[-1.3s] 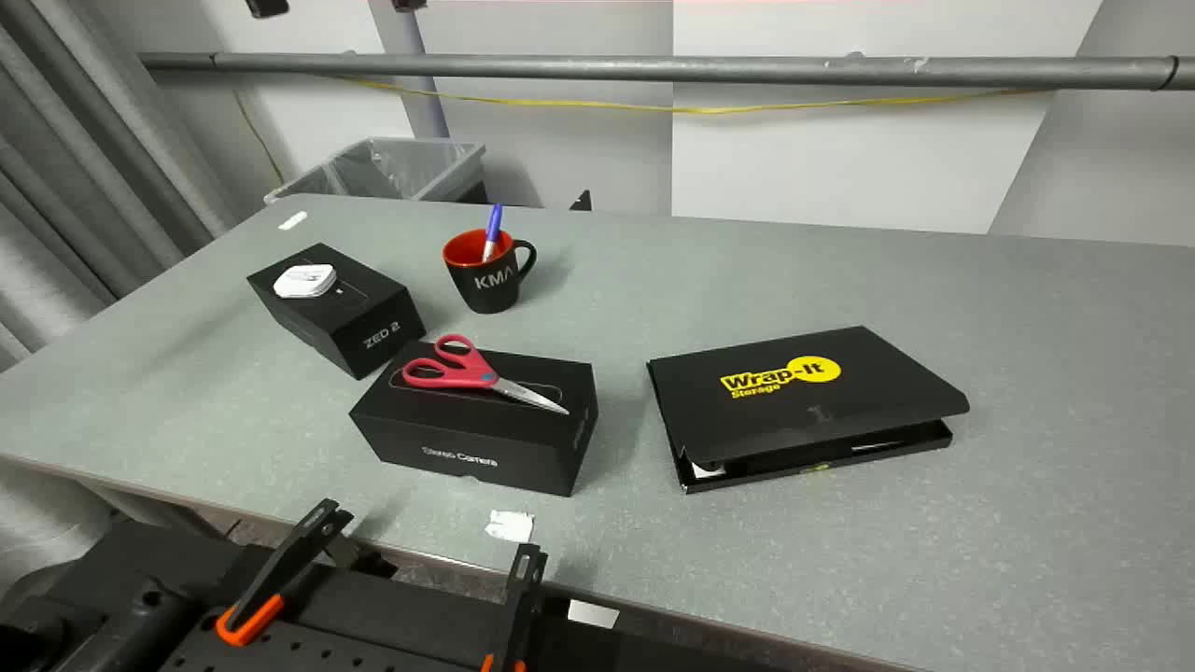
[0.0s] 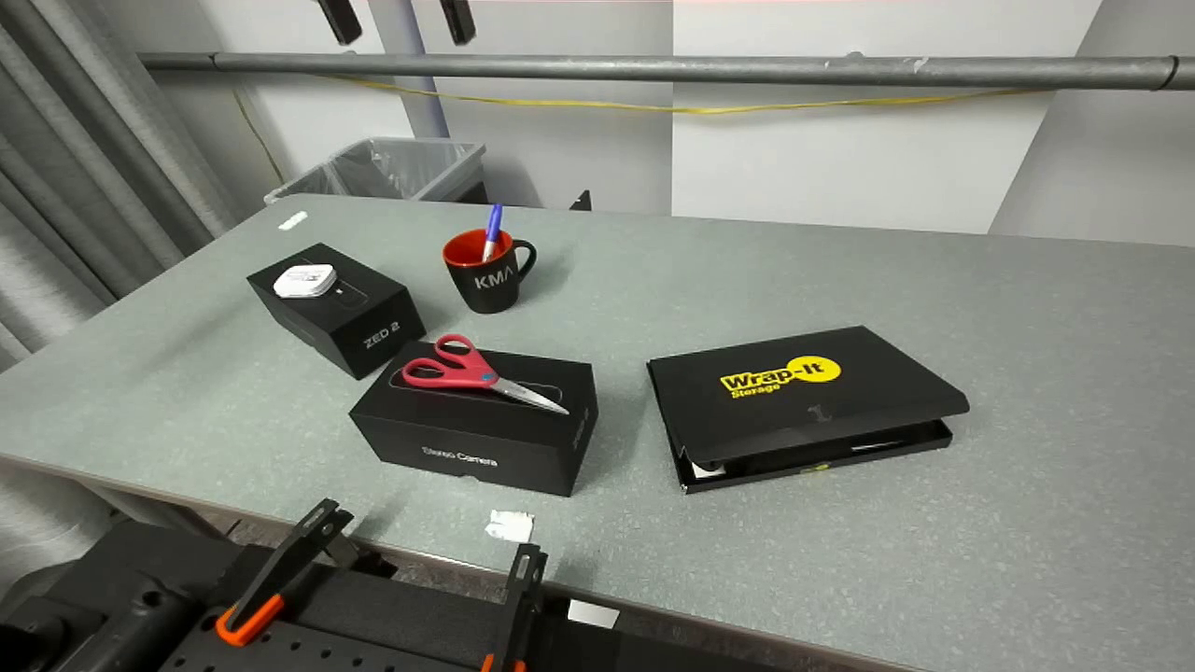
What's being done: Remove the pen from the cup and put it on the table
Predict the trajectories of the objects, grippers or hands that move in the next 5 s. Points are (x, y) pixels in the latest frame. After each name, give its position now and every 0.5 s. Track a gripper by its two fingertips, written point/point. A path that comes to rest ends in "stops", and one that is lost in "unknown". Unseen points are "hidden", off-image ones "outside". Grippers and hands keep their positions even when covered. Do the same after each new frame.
blue-capped marker pen: (487, 252) (487, 252) (487, 252) (487, 252) (487, 252) (487, 252) (487, 252) (486, 252) (486, 248) (492, 208) (521, 169)
gripper: (465, 38)/(360, 40) (488, 119)/(402, 119) (489, 120)/(404, 120) (502, 157)/(428, 160) (508, 185)/(442, 186) (517, 190)/(454, 189) (520, 211)/(462, 206) (516, 228)/(479, 224) (503, 223)/(495, 222) (492, 187)/(483, 186) (544, 104)/(533, 103)

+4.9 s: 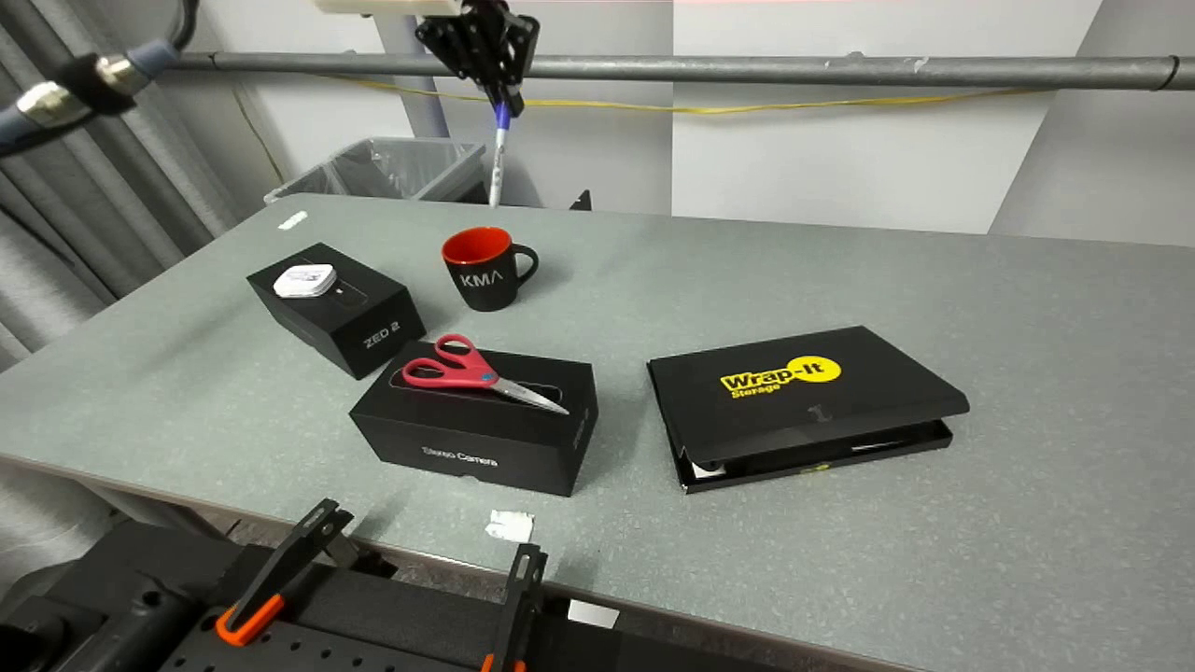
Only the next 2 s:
blue-capped marker pen: (499, 151) (582, 216) (591, 259) (593, 281) (603, 289)
gripper: (516, 110)/(506, 109) (608, 176)/(598, 175) (611, 238)/(602, 238) (609, 244)/(599, 243) (618, 232)/(580, 230)

